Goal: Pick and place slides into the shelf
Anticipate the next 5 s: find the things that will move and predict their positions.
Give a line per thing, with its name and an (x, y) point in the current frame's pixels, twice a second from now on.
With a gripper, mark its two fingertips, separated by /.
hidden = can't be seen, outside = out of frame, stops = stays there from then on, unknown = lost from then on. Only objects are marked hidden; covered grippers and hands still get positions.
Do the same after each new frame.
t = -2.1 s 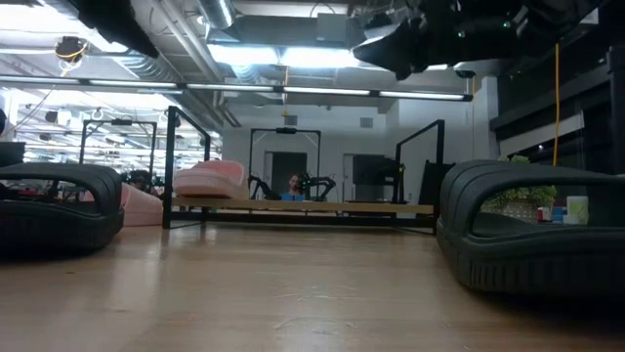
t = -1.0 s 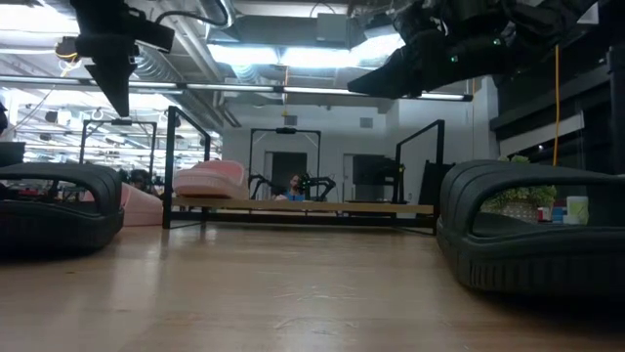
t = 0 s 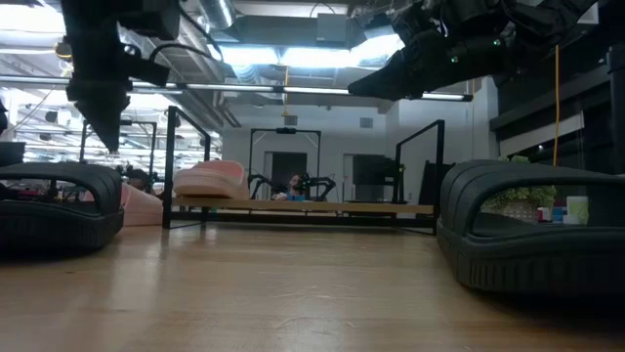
robot's left gripper: (114, 144)/(113, 149) (109, 161)/(107, 167) (105, 170)/(102, 178) (104, 172)/(102, 180) (103, 175)/(103, 176) (103, 176)/(103, 176) (103, 178)/(103, 178) (110, 165)/(110, 165) (132, 126)/(132, 126) (138, 127)/(138, 127) (124, 131)/(124, 131)

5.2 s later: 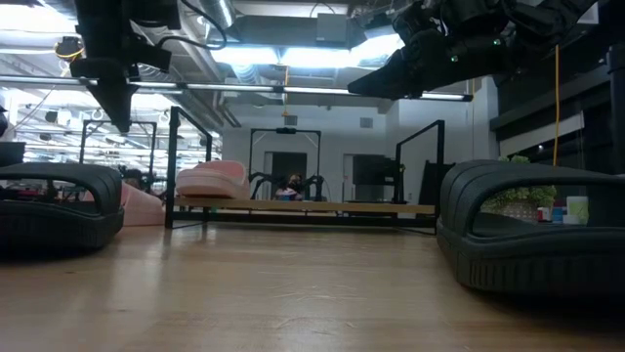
pink slide sandal: (101, 205) (101, 205) (101, 205) (101, 205) (101, 205) (101, 205) (101, 205) (100, 205) (98, 197) (104, 162) (132, 116)
robot's left gripper: (124, 131)/(123, 131) (124, 137)/(116, 140) (116, 162)/(106, 166) (110, 175)/(100, 181) (114, 175)/(104, 181) (117, 175)/(109, 182) (111, 181)/(101, 188) (107, 182)/(102, 186) (111, 176)/(111, 176) (118, 143)/(118, 143) (138, 85)/(138, 85)

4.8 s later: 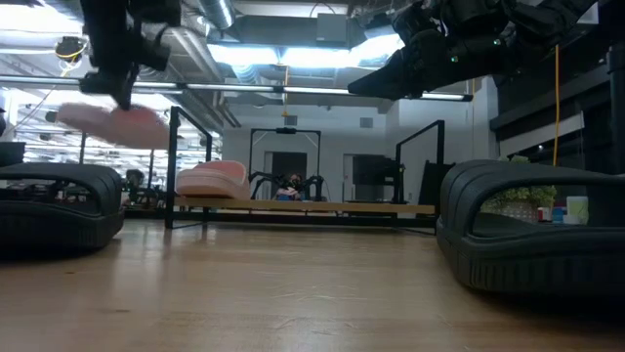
pink slide sandal: (117, 126) (153, 101) (189, 75) (225, 61) (257, 87) (274, 99) (285, 118) (287, 135) (282, 148) (276, 158) (273, 163)
robot's left gripper: (126, 107)/(126, 107) (149, 66)/(149, 66) (178, 58)/(178, 58) (215, 56)/(215, 56) (245, 71)/(245, 71) (258, 89)/(258, 89) (266, 111)/(266, 111) (267, 119)/(267, 119) (260, 137)/(260, 137) (253, 146)/(253, 146) (254, 148)/(254, 148)

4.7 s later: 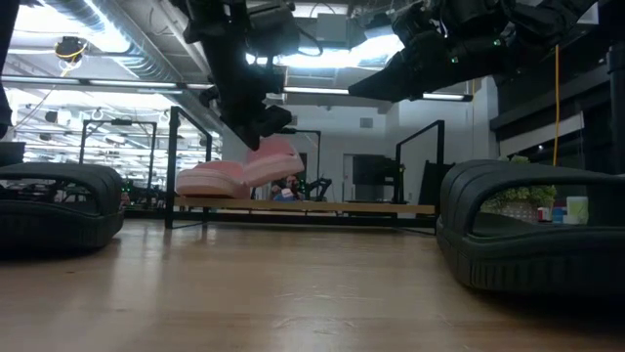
pink slide sandal: (273, 162) (272, 164) (271, 167) (269, 172) (268, 182) stops
robot's left gripper: (253, 147)/(253, 147) (254, 150)/(254, 150) (254, 150)/(255, 151) (253, 149)/(256, 151) (252, 149)/(257, 152) (258, 140)/(261, 143) (275, 101)/(275, 101) (296, 82)/(296, 82) (306, 72)/(306, 72) (294, 38)/(294, 38) (262, 18)/(262, 18)
robot's right gripper: (348, 91)/(348, 91) (348, 91)/(348, 91) (348, 89)/(347, 89) (347, 86)/(347, 86) (347, 86)/(347, 86) (347, 86)/(347, 86) (348, 88)/(348, 89) (350, 96)/(350, 96) (350, 96)/(350, 96) (357, 56)/(356, 57) (404, 24)/(403, 24)

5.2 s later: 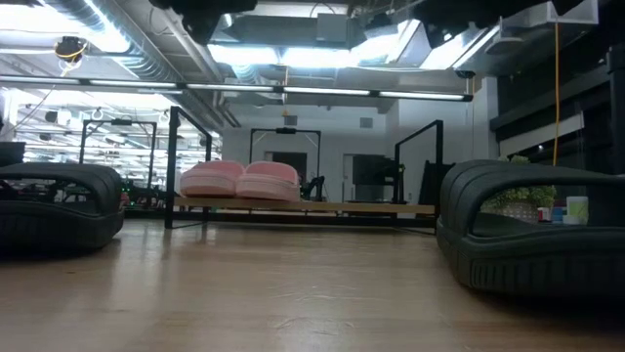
black slide sandal: (51, 208) (51, 208) (51, 208) (51, 208) (51, 208) (51, 208) (50, 210) (48, 213) (48, 202) (58, 137) (102, 55)
robot's left gripper: (253, 6)/(253, 6) (230, 43)/(224, 35) (137, 118)/(125, 104) (99, 137)/(86, 123) (60, 152)/(51, 139) (64, 156)/(59, 145) (45, 175)/(38, 165) (37, 185)/(29, 175) (30, 179)/(29, 178) (61, 75)/(61, 74) outside
robot's right gripper: (416, 10)/(415, 11) outside outside outside (418, 28)/(417, 29) (414, 18)/(413, 19) (413, 17)/(412, 18) (413, 14)/(412, 14) (423, 3)/(422, 3) (424, 3)/(423, 4) (427, 11)/(426, 12)

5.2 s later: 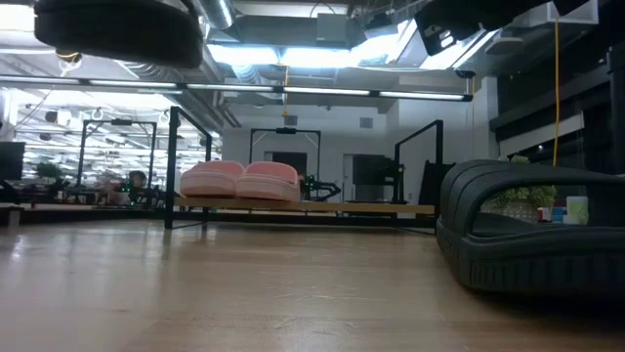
black slide sandal: (120, 22) (177, 22) (235, 22) (276, 34) (300, 58) (307, 95) (316, 113) (327, 115) (338, 118) (337, 136) (335, 154)
robot's left gripper: outside (162, 6)/(162, 6) (213, 1)/(213, 1) (258, 16)/(258, 16) (283, 33)/(283, 33) (292, 73)/(292, 73) (305, 84)/(305, 84) (326, 87)/(326, 87) (323, 94)/(323, 94) (321, 108)/(321, 108) (320, 136)/(320, 136)
robot's right gripper: (427, 10)/(426, 11) (430, 7)/(429, 8) (429, 5)/(428, 6) (419, 11)/(418, 12) (401, 34)/(400, 34) (394, 34)/(393, 35) (393, 33)/(393, 34) (391, 35)/(391, 35) (395, 44)/(395, 45) (399, 51)/(398, 51) (399, 51)/(398, 51)

